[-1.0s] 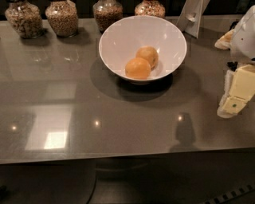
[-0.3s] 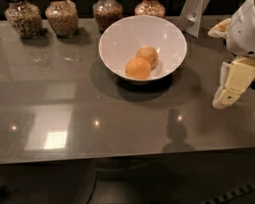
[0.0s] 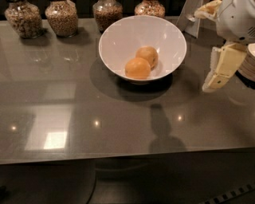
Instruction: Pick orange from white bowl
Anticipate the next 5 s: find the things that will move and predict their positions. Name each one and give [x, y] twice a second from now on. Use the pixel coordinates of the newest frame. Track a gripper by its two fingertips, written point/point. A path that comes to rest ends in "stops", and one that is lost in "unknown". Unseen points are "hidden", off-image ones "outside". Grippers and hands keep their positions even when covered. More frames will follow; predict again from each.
robot gripper: [195, 15]/[204, 90] [173, 1]/[189, 75] [159, 0]/[177, 71] [136, 3]/[174, 69] [118, 15]/[169, 64] [111, 25]/[168, 60] [116, 27]/[172, 60] [120, 35]/[171, 63] [124, 49]/[162, 66] [125, 55]/[159, 70] [125, 60]/[158, 73]

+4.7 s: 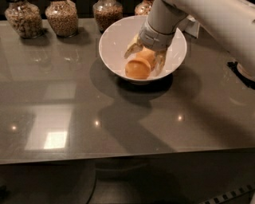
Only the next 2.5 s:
robot gripper: [125, 57]/[159, 72] [124, 61]/[157, 74] [122, 64]/[155, 75] [119, 67]/[151, 76] stops

